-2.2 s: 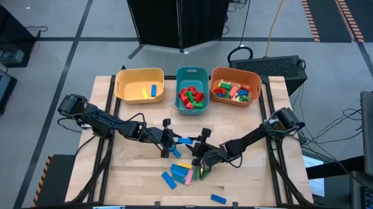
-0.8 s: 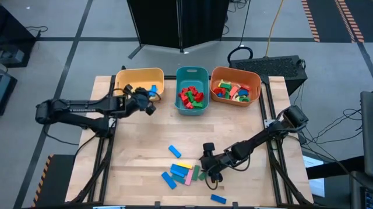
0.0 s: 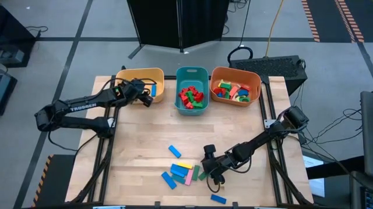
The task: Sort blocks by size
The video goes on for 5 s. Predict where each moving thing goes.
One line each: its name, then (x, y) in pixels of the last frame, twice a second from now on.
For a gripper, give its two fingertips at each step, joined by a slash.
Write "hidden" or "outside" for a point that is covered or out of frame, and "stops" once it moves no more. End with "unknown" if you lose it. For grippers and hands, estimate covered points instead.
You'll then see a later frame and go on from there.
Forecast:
green rectangular block: (205, 174) (205, 174) (201, 166) (192, 154) (180, 135) (177, 128) (176, 127) (171, 119) (166, 112) (157, 102) (147, 92)
robot's left gripper: (142, 88)/(148, 91) (150, 95)/(155, 100) (159, 102)/(163, 109) (164, 110)/(166, 118) (168, 116)/(169, 124) (172, 123)/(172, 131) (176, 123)/(176, 132) (176, 125)/(176, 128) (169, 114)/(170, 117) (152, 98)/(154, 101) (142, 91)/(144, 93)
robot's right gripper: (204, 172)/(201, 163) (209, 178)/(205, 169) (206, 172)/(205, 169) (196, 155)/(196, 152) (182, 136)/(183, 133) (179, 130)/(180, 126) (179, 130)/(179, 127) (179, 131)/(180, 126) (181, 136)/(183, 126) (179, 144)/(181, 134) (171, 152)/(173, 142)

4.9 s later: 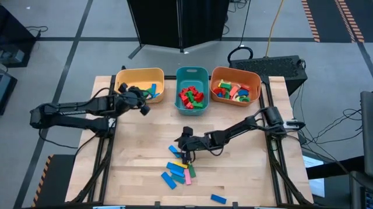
green rectangular block: (147, 92) hidden hidden (132, 97) stops
blue rectangular block: (174, 151) (174, 151) (174, 151) (174, 150) (173, 143) (172, 133) (170, 130) (168, 131) (168, 130) (165, 121) (154, 105)
robot's left gripper: (145, 92)/(147, 94) (134, 92)/(140, 95) (139, 95)/(145, 99) (149, 108)/(153, 115) (154, 123)/(156, 131) (160, 127)/(161, 135) (162, 124)/(166, 130) (166, 130)/(168, 136) (167, 132)/(168, 133) (165, 121)/(165, 122) (150, 104)/(151, 105)
robot's right gripper: (173, 151)/(174, 141) (170, 155)/(172, 145) (175, 155)/(177, 145) (176, 150)/(177, 146) (175, 146)/(176, 143) (170, 136)/(171, 133) (171, 128)/(171, 125) (168, 131)/(169, 129) (168, 132)/(169, 129) (176, 132)/(179, 126) (177, 148)/(178, 142)

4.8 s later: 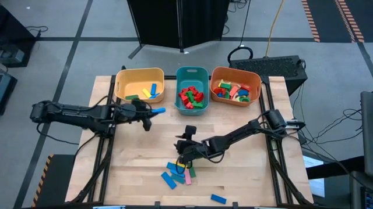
blue rectangular block: (159, 111) (146, 96) (141, 93) stops
robot's left gripper: (157, 111)/(157, 112) (144, 97)/(145, 97) (139, 93)/(140, 93) (137, 91)/(142, 95) (143, 90)/(149, 94) (146, 94)/(152, 98) (146, 97)/(152, 102) (146, 97)/(152, 101) (146, 97)/(151, 102) (149, 99)/(154, 105) (153, 109)/(156, 116)
robot's right gripper: (174, 143)/(176, 136) (186, 153)/(186, 147) (201, 173)/(200, 167) (215, 184)/(216, 177) (220, 200)/(222, 193) (220, 200)/(222, 193) (218, 202)/(220, 195) (218, 204)/(219, 196) (219, 198)/(220, 192) (207, 177)/(208, 174) (197, 148)/(198, 146)

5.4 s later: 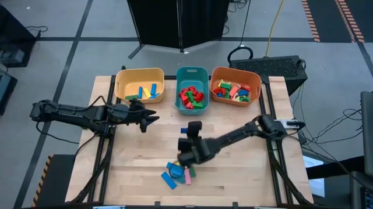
dark blue rectangular block: (188, 131) (179, 120) (171, 111) (168, 110) (167, 108) (162, 100) (146, 88) (142, 88) hidden hidden hidden
robot's left gripper: (156, 112)/(159, 117) (160, 114)/(161, 117) (163, 112)/(165, 115) (162, 110)/(165, 112) (164, 111)/(164, 111) (160, 100)/(160, 100) (142, 87)/(143, 87) (140, 88)/(141, 88) (142, 90)/(145, 92) (153, 92)/(157, 94) (162, 105)/(163, 110)
robot's right gripper: (189, 132)/(189, 129) (179, 115)/(179, 112) (172, 112)/(172, 109) (169, 111)/(169, 109) (168, 110)/(167, 107) (171, 101)/(173, 91) (182, 100)/(186, 89) (184, 111)/(190, 99) (189, 132)/(194, 120) (190, 146)/(194, 133) (189, 158)/(191, 145)

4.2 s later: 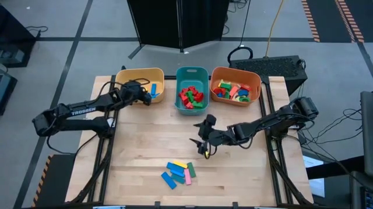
green rectangular block: (191, 170) (191, 170) (191, 170) (191, 170) (191, 170) (194, 159) (195, 156) (195, 156) (195, 156) (190, 149) (186, 144)
robot's left gripper: (143, 90)/(147, 91) (158, 95)/(161, 99) (163, 113)/(164, 118) (163, 132)/(163, 137) (163, 143)/(164, 148) (164, 143)/(165, 148) (164, 143)/(165, 148) (164, 141)/(165, 147) (164, 140)/(165, 145) (166, 140)/(167, 145) (171, 137)/(172, 141)
robot's right gripper: (190, 137)/(194, 125) (191, 152)/(194, 139) (189, 161)/(191, 149) (188, 165)/(189, 153) (189, 170)/(191, 158) (193, 161)/(196, 149) (190, 157)/(196, 147) (189, 158)/(196, 149) (193, 157)/(199, 151) (191, 154)/(193, 151) (185, 141)/(186, 138)

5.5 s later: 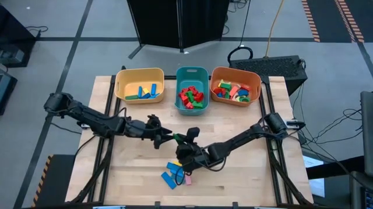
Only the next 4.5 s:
green rectangular block: (178, 139) (176, 136) (173, 135) (170, 124) (160, 102) (147, 88) (146, 90) (155, 90) stops
robot's left gripper: (173, 132)/(174, 137) (173, 133)/(175, 138) (174, 135)/(174, 136) (172, 125)/(172, 126) (157, 101)/(157, 102) (144, 87)/(145, 88) (144, 88)/(146, 89) (148, 89)/(153, 93) (160, 105)/(163, 111) (163, 118)/(164, 125)
robot's right gripper: (177, 137)/(178, 134) (175, 135)/(176, 132) (174, 135)/(175, 132) (176, 133)/(180, 126) (185, 136)/(189, 128) (186, 138)/(189, 131) (182, 151)/(184, 143) (182, 157)/(184, 148) (186, 169)/(187, 161) (183, 167)/(185, 159)

